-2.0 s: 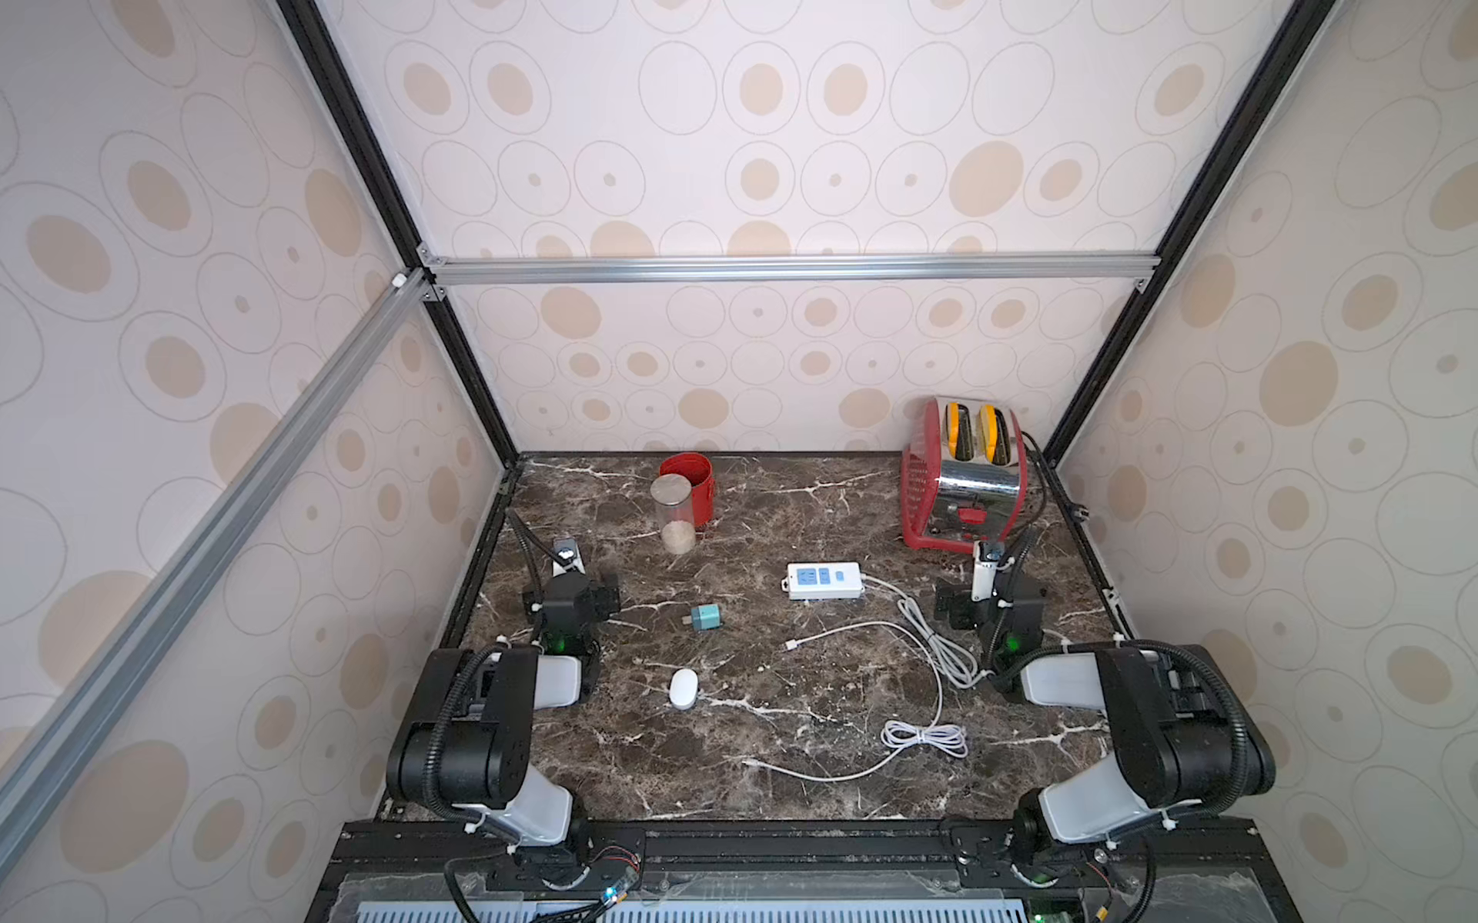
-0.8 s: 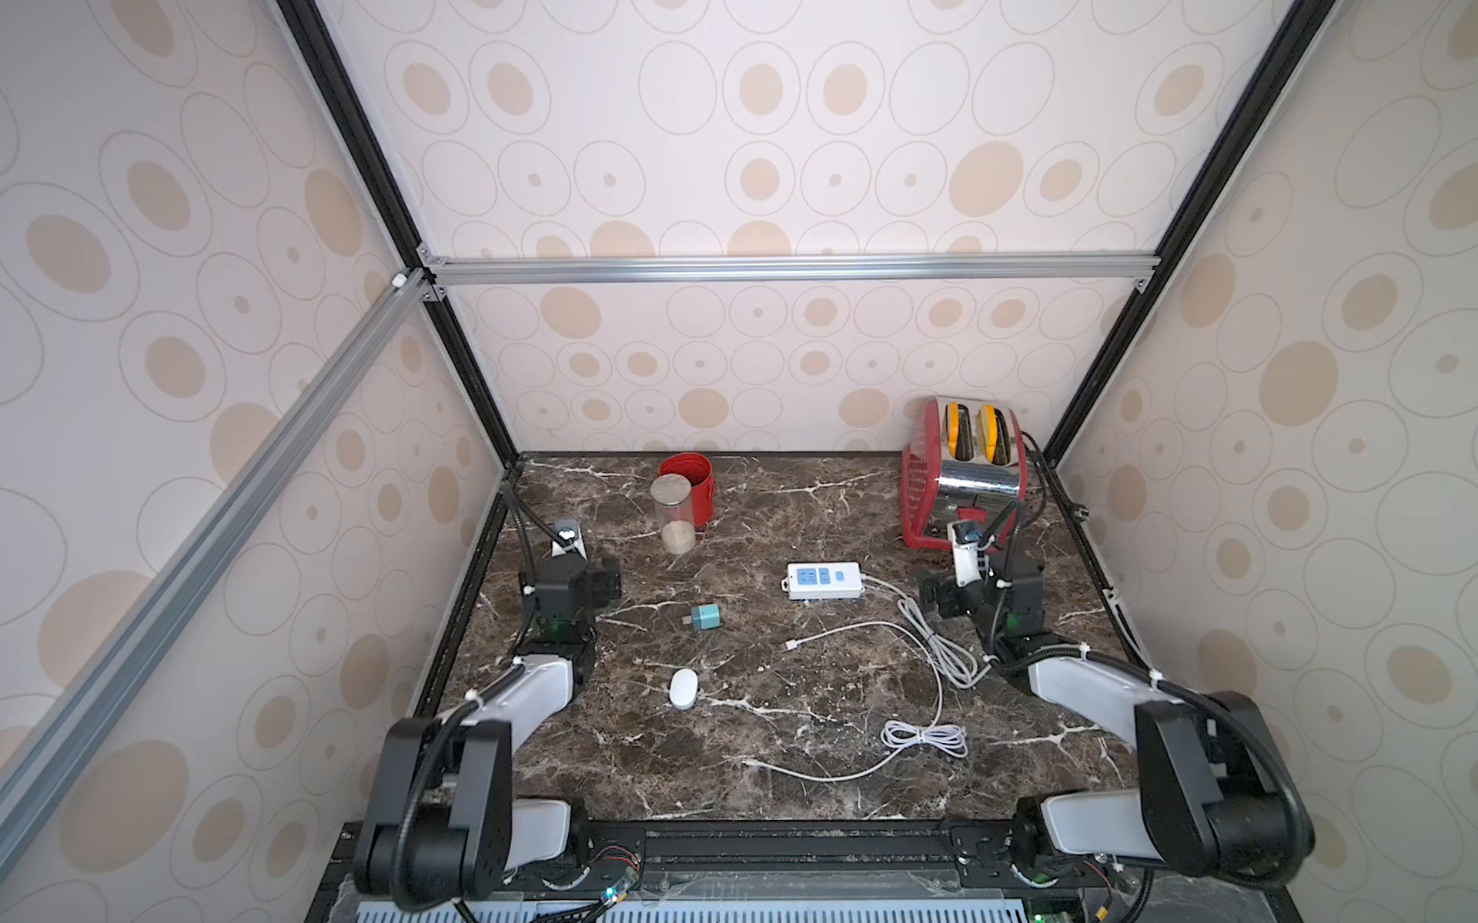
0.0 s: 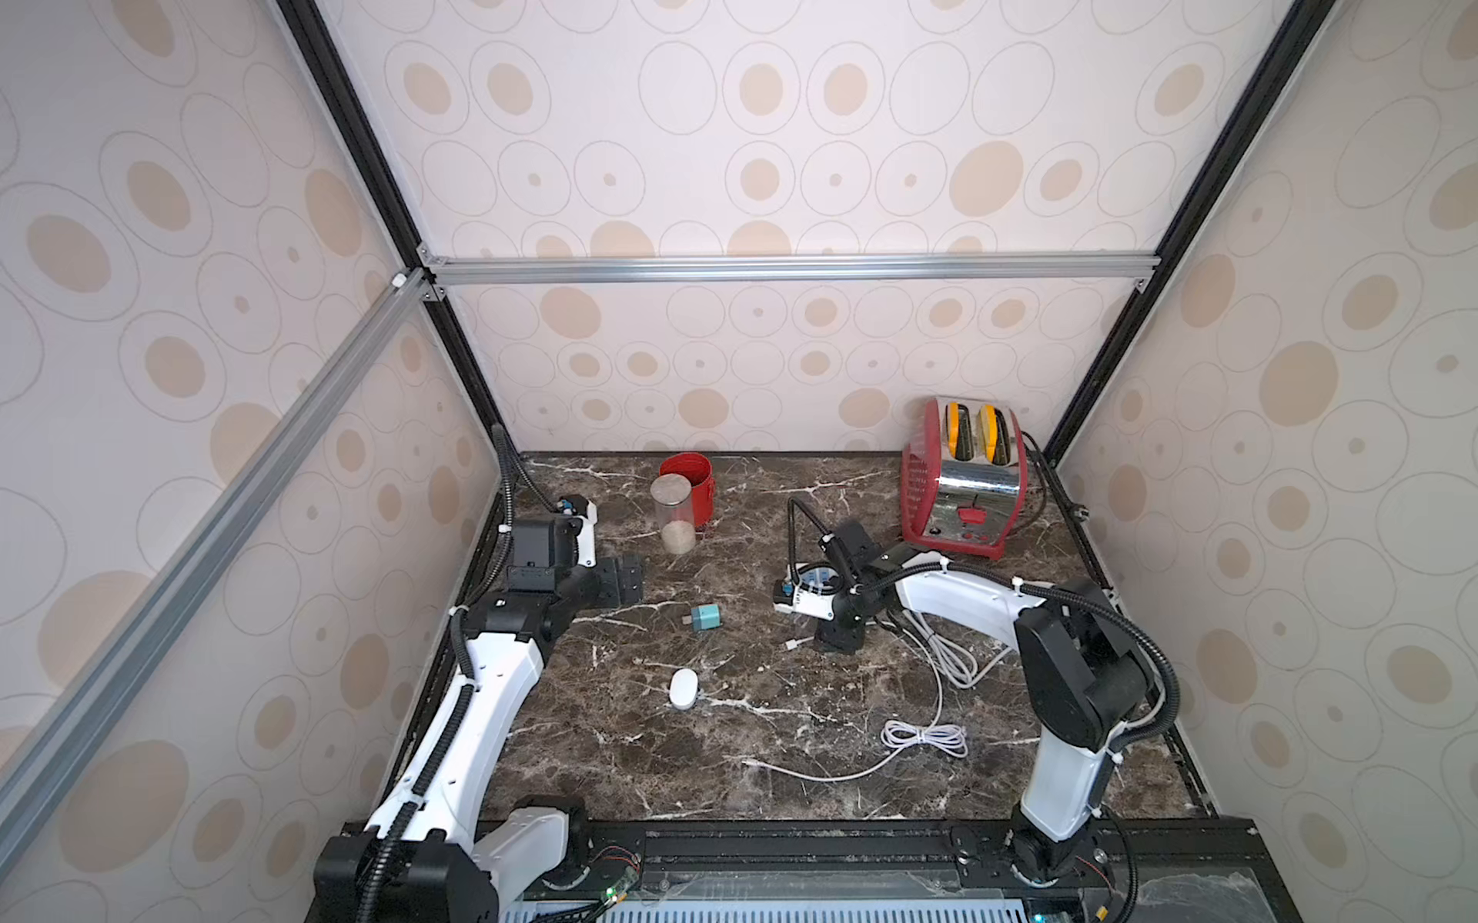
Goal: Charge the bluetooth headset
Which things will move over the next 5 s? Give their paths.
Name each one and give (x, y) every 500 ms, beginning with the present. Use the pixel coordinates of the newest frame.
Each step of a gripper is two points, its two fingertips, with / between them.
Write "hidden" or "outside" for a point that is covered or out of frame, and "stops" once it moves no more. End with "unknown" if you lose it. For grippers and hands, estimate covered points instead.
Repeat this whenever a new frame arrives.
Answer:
left gripper: (640, 598)/(640, 568) (678, 598)/(677, 571) (717, 599)/(714, 575) (755, 600)/(751, 579) (775, 592)/(772, 578) (786, 589)/(783, 577) (787, 590)/(785, 578) (787, 584)/(785, 573) (771, 563)/(768, 552) stops
right gripper: (820, 648)/(820, 628) (815, 635)/(816, 618) (811, 621)/(812, 608) (806, 607)/(808, 598) (804, 602)/(807, 594) (808, 598)/(810, 591) (806, 599)/(809, 592) (806, 606)/(810, 599) (800, 573)/(803, 568) (791, 565)/(794, 561) (788, 565)/(791, 560)

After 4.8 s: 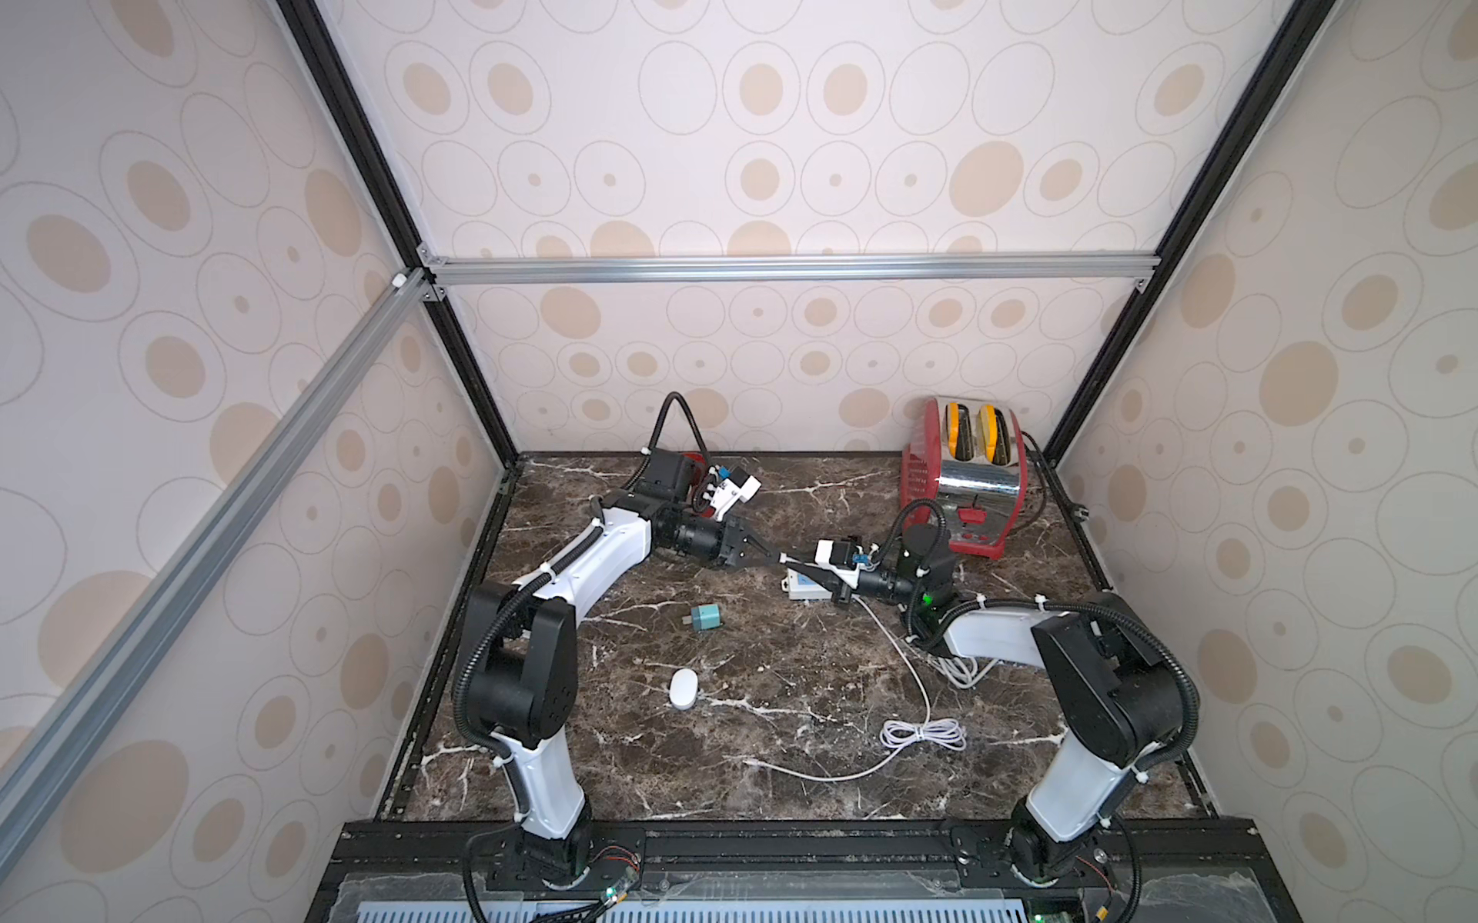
teal charger plug: (704, 616) (704, 616) (704, 616) (704, 616) (704, 614) hidden hidden hidden (753, 620) stops
left gripper: (764, 558)/(762, 545) (769, 561)/(767, 549) (706, 607)/(724, 591) (691, 633)/(712, 615) (694, 628)/(711, 615) (723, 625)/(742, 612) (744, 631)/(763, 616) (744, 641)/(761, 625) (744, 645)/(760, 627) (749, 638)/(763, 622) (754, 631)/(766, 615)
right gripper: (787, 565)/(790, 561) (790, 565)/(792, 558) (821, 581)/(823, 574) (832, 587)/(835, 581) (834, 587)/(836, 580) (839, 582)/(841, 575) (849, 578)/(853, 571) stops

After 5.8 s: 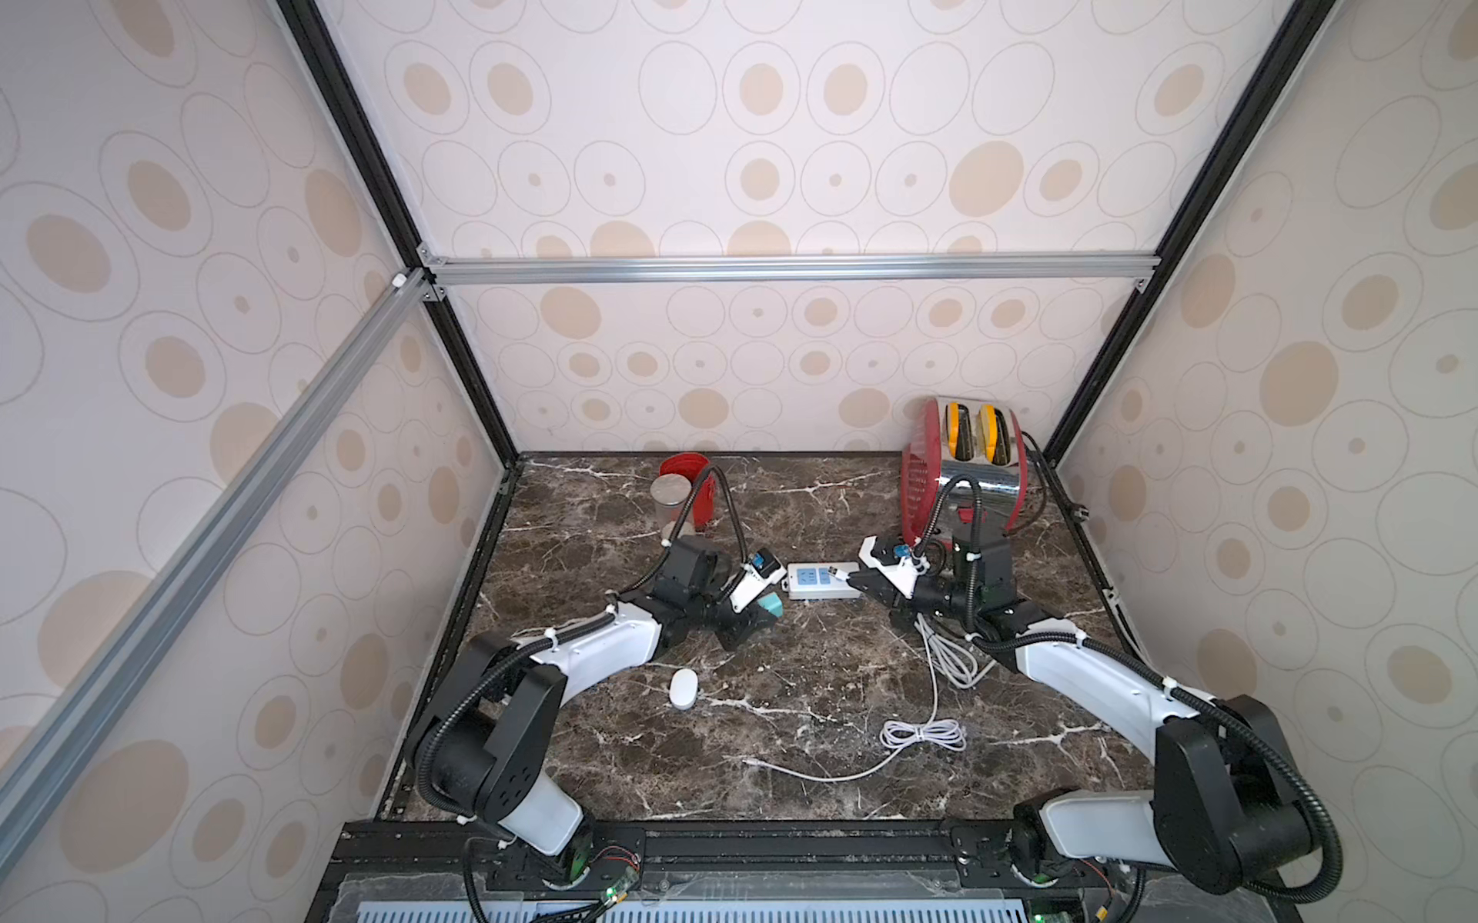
left gripper: (762, 621)/(771, 605) (788, 606)/(784, 590) (792, 614)/(787, 595) (792, 614)/(787, 596) (790, 616)/(785, 598) stops
right gripper: (847, 581)/(850, 575) (837, 602)/(839, 595) (831, 610)/(833, 603) (829, 611)/(831, 605) (827, 611)/(829, 605) (824, 609)/(826, 602) (819, 607)/(821, 600) stops

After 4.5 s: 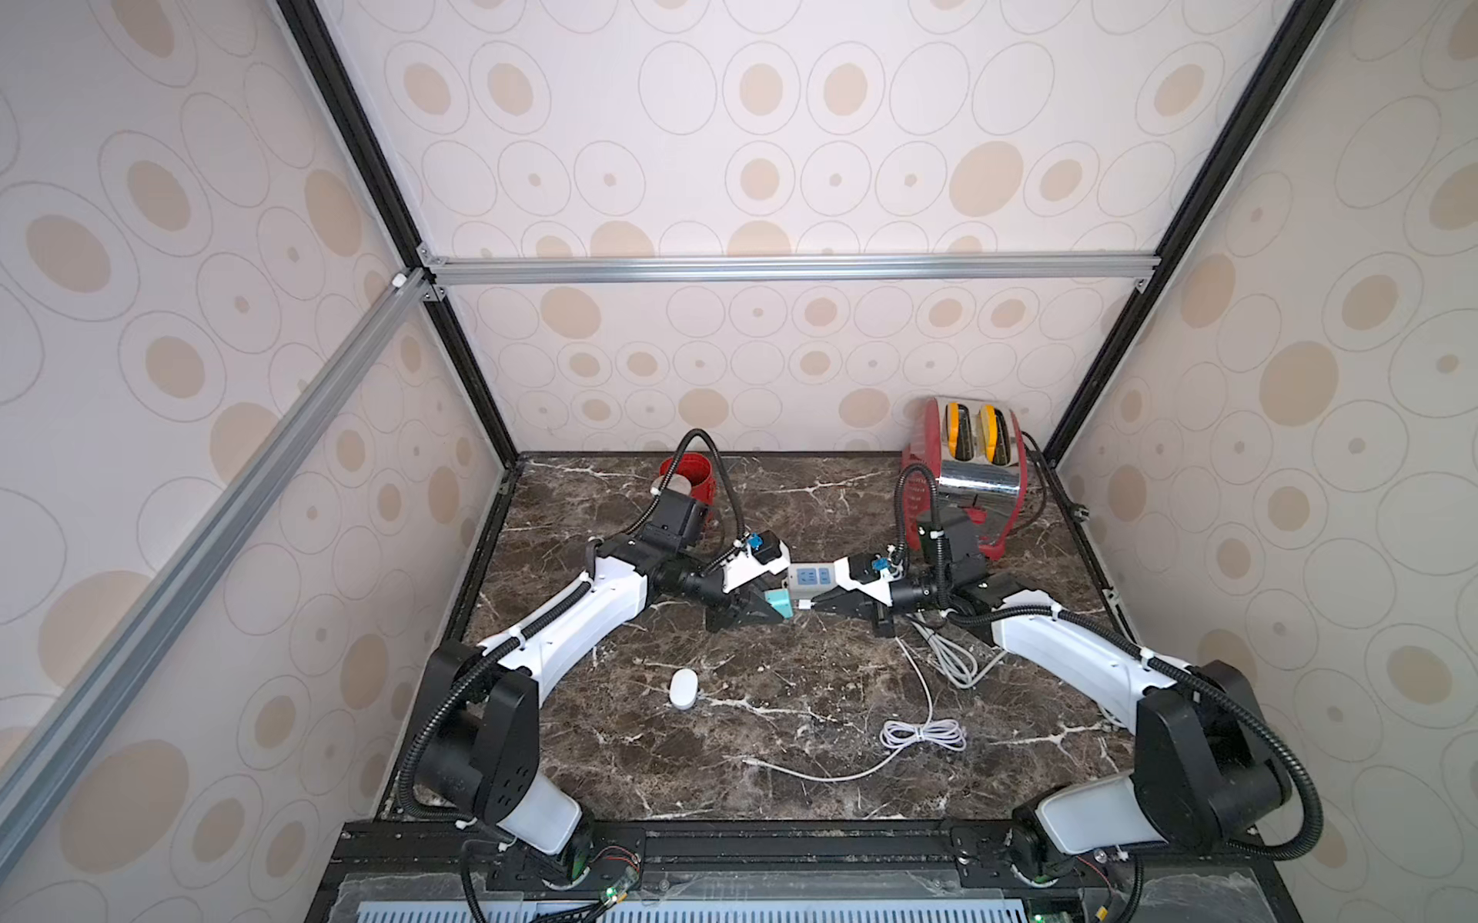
right gripper: (811, 607)/(813, 600) (808, 609)/(811, 602) (803, 609)/(805, 602) (812, 614)/(815, 607) (828, 600)/(830, 593) (825, 570)/(827, 563) (813, 584)/(815, 577) stops

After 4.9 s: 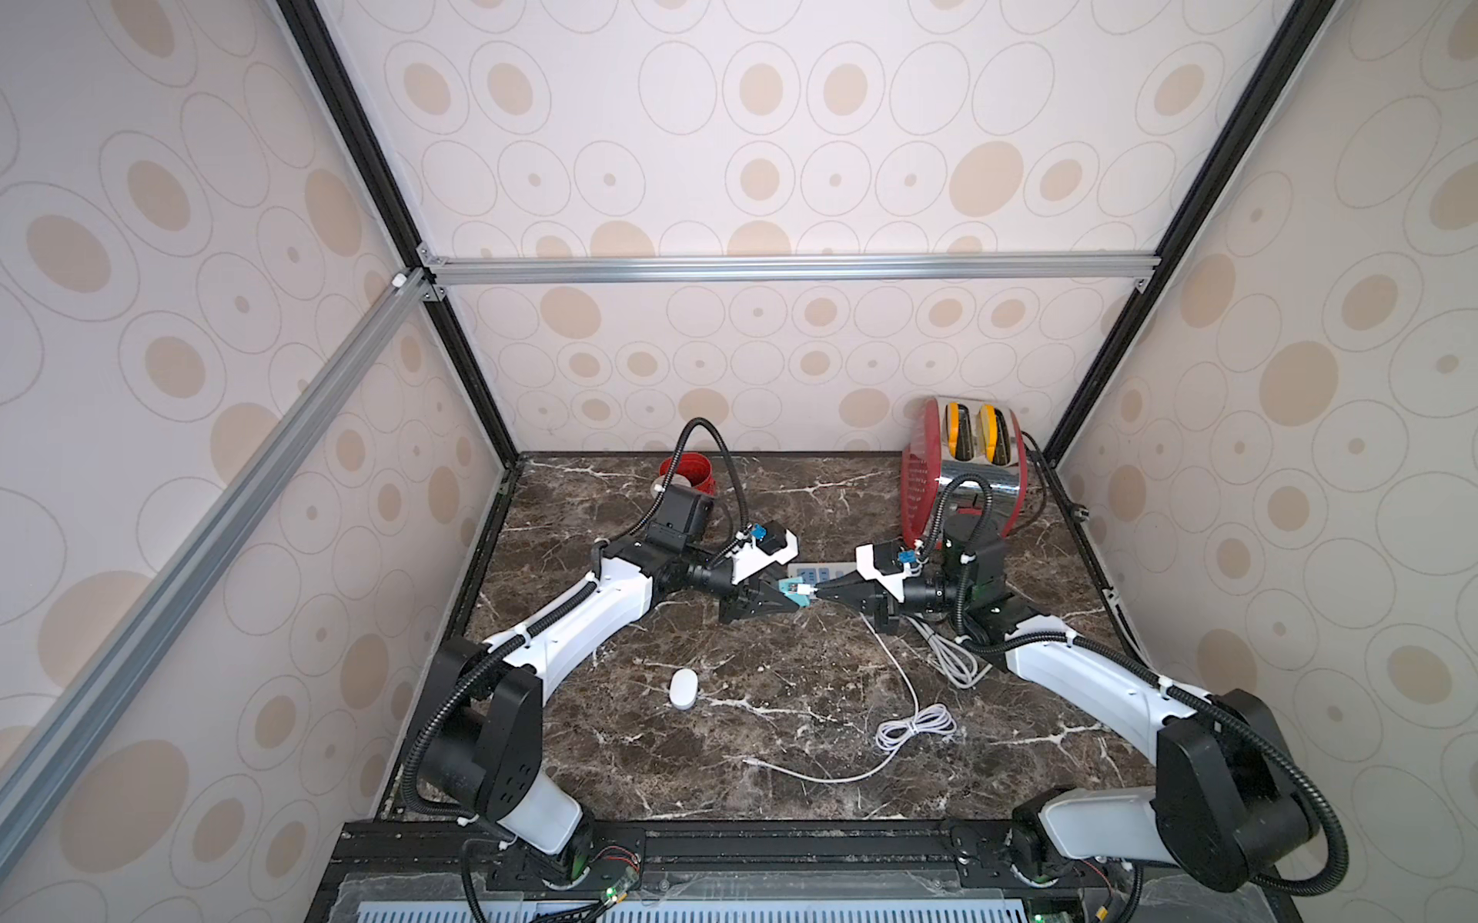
right gripper: (815, 593)/(817, 586) (820, 581)/(822, 575) (843, 575)/(845, 568) (834, 586)/(836, 579) (827, 586)/(829, 579) (825, 584)/(827, 577) (823, 588)/(826, 581) (820, 586)/(822, 579) (817, 581)/(819, 574) (828, 578)/(836, 560) (831, 569)/(834, 542)

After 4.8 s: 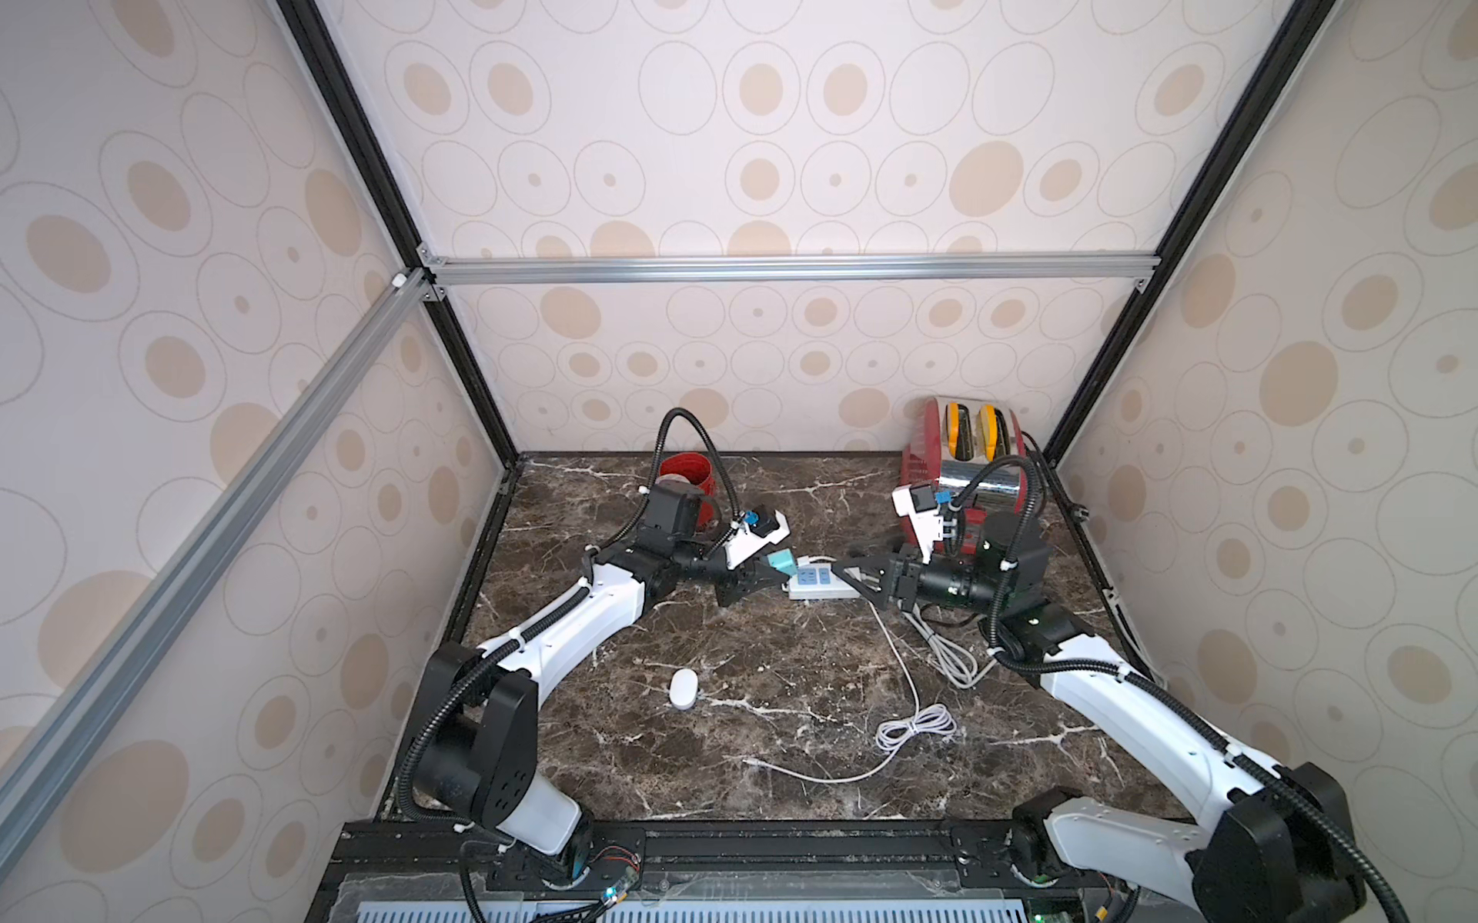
teal charger plug: (781, 565) (785, 577) (786, 583) (787, 589) (788, 591) (791, 592) (791, 591) (794, 593) (809, 580) (828, 558) (831, 562)
left gripper: (785, 579)/(778, 561) (783, 588)/(785, 570) (784, 595)/(785, 575) (785, 600)/(785, 580) (786, 603)/(786, 582) (787, 605)/(787, 584) (787, 605)/(787, 583) (778, 611)/(784, 583) (749, 625)/(765, 593) (718, 627)/(740, 597) (707, 618)/(732, 586)
right gripper: (834, 575)/(847, 549) (827, 561)/(813, 531) (815, 581)/(803, 550) (805, 598)/(793, 566) (804, 598)/(788, 568) (805, 600)/(794, 572) (805, 600)/(799, 575) (804, 603)/(798, 581) (813, 591)/(808, 570) (831, 569)/(825, 551) (836, 573)/(824, 557)

